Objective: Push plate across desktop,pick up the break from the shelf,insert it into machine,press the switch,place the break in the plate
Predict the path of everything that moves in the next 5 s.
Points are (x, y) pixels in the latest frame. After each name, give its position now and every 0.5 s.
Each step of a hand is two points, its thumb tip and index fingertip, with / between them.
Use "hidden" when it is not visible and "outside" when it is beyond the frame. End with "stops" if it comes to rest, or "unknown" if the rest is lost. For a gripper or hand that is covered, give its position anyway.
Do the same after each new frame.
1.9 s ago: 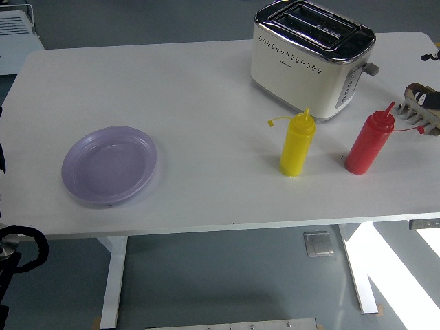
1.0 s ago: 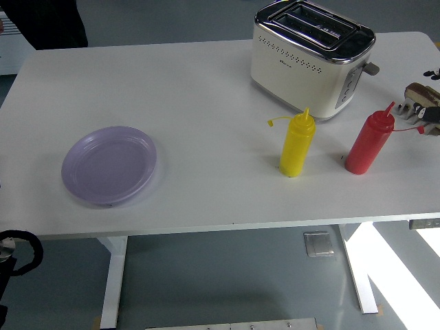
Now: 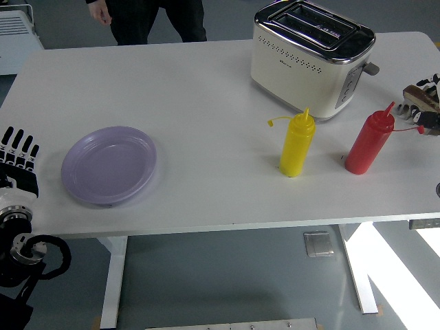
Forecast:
purple plate: (109, 165) (109, 165) (115, 163) (134, 161) (143, 161) (154, 164) (168, 167) (181, 170) (193, 171) (197, 172) (197, 173)
slice of bread: (421, 105) (420, 106) (419, 105) (421, 99) (425, 91) (430, 71) (430, 35) (413, 12) (381, 2) (344, 0) (334, 0)
left robot hand: (0, 135)/(11, 128) (4, 135)/(35, 129) (26, 131)/(56, 126) (50, 128)/(79, 125) (60, 128)/(89, 125) (74, 126)/(103, 125) (91, 125)/(120, 124) (107, 123)/(136, 124) (122, 122)/(150, 124) (116, 118)/(144, 119) (68, 98)/(99, 97)
right robot hand: (412, 109)/(417, 85) (412, 106)/(414, 88) (413, 102)/(412, 87) (420, 90)/(419, 77) (428, 79)/(427, 66) (436, 57)/(437, 45) (439, 26)/(439, 15) (428, 0)/(430, 0) (398, 0)/(398, 0) (360, 0)/(359, 0) (343, 0)/(342, 0)

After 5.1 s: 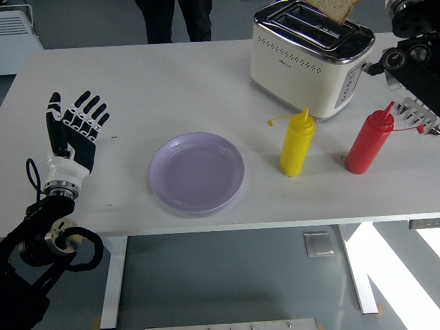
slice of bread: (333, 0) (322, 6) (319, 17) (314, 23) (306, 30) stops
left robot hand: (56, 93)/(89, 92) (0, 71)/(30, 65) (0, 68)/(4, 58) (0, 86)/(0, 74) (0, 97)/(1, 82) (0, 104)/(6, 86) (0, 109)/(8, 92) (0, 109)/(1, 93) stops
right robot hand: (340, 0)/(340, 0) (326, 0)/(329, 0) (319, 1)/(324, 0) (312, 7)/(317, 1) (301, 15)/(308, 3) (292, 23)/(303, 5) (301, 15)/(314, 0) (377, 3)/(385, 0) (401, 1)/(398, 0) (402, 38)/(391, 34) (389, 65)/(378, 63)

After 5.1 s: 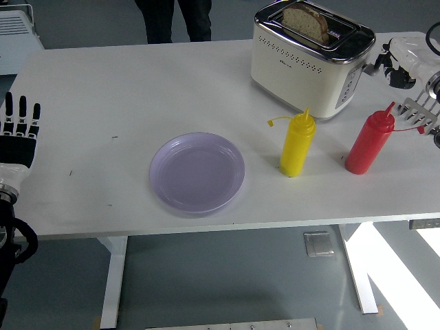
slice of bread: (304, 33) (304, 36) (304, 44) (304, 49) (304, 50) (304, 43) (303, 33) stops
gray toaster lever: (371, 69) (368, 74) (364, 83) (362, 89) (362, 90) (365, 82) (371, 70) (371, 70) (371, 70) hidden hidden
right robot hand: (386, 70)/(375, 68) (376, 77)/(365, 72) (370, 87)/(361, 82) (368, 95)/(358, 90) (366, 98)/(356, 93) (379, 79)/(369, 74) (399, 31)/(388, 27) (375, 3)/(370, 0) (312, 2)/(320, 0) (296, 14)/(306, 0) (294, 25)/(306, 3)

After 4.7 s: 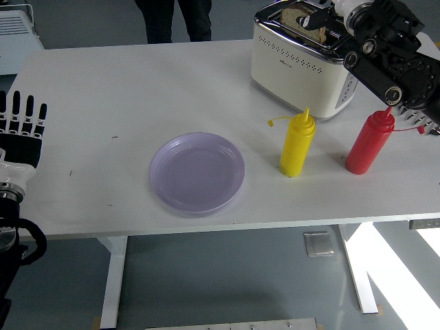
slice of bread: (303, 33) (303, 33) (303, 32) (304, 24) (309, 0) hidden (278, 0) (237, 50) (200, 122) (197, 154) (199, 163)
left robot hand: (0, 108)/(2, 92) (0, 109)/(3, 93) (0, 109)/(4, 94) (0, 111)/(1, 96) (0, 111)/(0, 96) (0, 111)/(0, 96) (0, 111)/(0, 96) (0, 113)/(0, 97) (0, 116)/(0, 100) stops
right robot hand: (298, 20)/(307, 1) (291, 29)/(305, 4) (298, 23)/(305, 6) (298, 12)/(305, 0) (305, 0)/(311, 0) outside (289, 0)/(289, 0) (246, 28)/(245, 16) (205, 90)/(204, 72) (199, 127)/(199, 110) (200, 137)/(200, 121)

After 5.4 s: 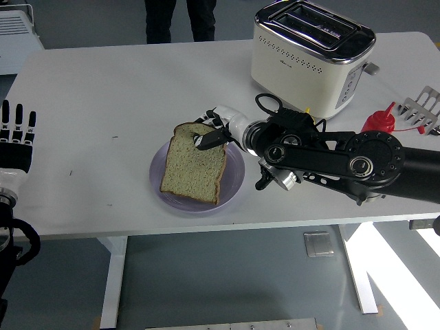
purple plate: (197, 173) (196, 173) (192, 175) (190, 176) (190, 177) (189, 178) stops
slice of bread: (195, 164) (192, 167) (187, 169) (184, 169) (185, 167) (185, 164) (184, 168) (184, 169) (186, 175) stops
right robot hand: (195, 138)/(195, 122) (192, 142)/(190, 126) (185, 146)/(184, 130) (183, 146)/(182, 130) (184, 144)/(184, 127) (185, 143)/(188, 125) (183, 149)/(189, 128) (182, 150)/(189, 130) (184, 150)/(190, 130) (181, 121)/(189, 102) (251, 41)/(259, 34)

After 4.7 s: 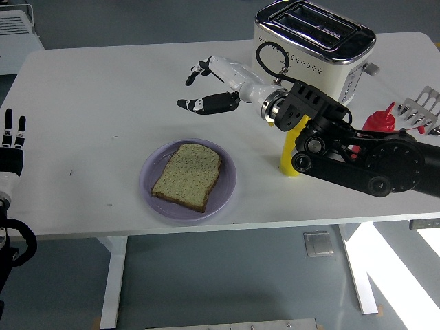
left robot hand: (0, 122)/(0, 107) (0, 120)/(0, 105) (0, 113)/(0, 98) (0, 109)/(0, 94) (0, 117)/(0, 101) (0, 124)/(0, 108) (0, 129)/(1, 111) (0, 126)/(1, 109) stops
right robot hand: (178, 103)/(188, 84) (299, 0)/(306, 0) (395, 0)/(406, 0) outside outside (414, 67)/(424, 54) (411, 76)/(421, 64) (413, 73)/(423, 61) stops

